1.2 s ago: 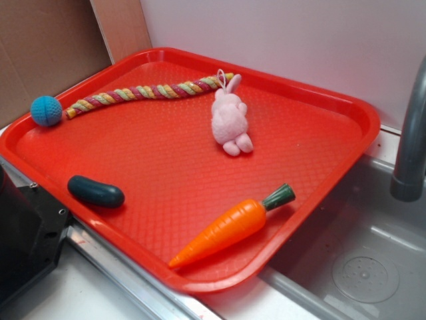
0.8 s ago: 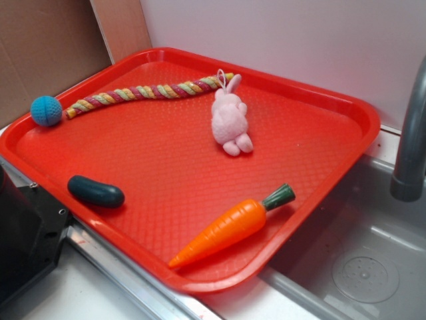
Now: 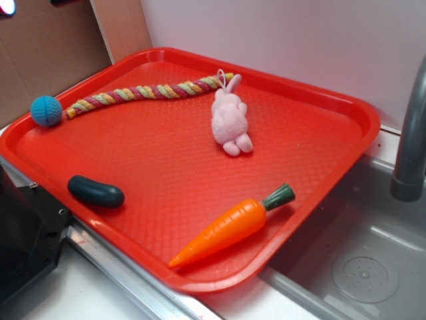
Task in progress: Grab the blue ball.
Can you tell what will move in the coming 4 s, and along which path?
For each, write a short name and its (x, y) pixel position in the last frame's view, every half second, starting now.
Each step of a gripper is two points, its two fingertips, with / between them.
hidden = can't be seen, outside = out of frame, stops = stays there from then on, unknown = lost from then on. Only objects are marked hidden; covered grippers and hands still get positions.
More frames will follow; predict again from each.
blue ball: (46, 111) (46, 111) (46, 111) (46, 111) (45, 112) (58, 107) (71, 102) (84, 97) (100, 73)
robot's right gripper: (8, 11)/outside (16, 48)/(68, 25) (17, 68)/(62, 45) (16, 94)/(59, 75) (17, 112)/(59, 95) (23, 119)/(48, 109) (37, 112)/(56, 107) (80, 94)/(97, 92) (102, 70)/(117, 70)

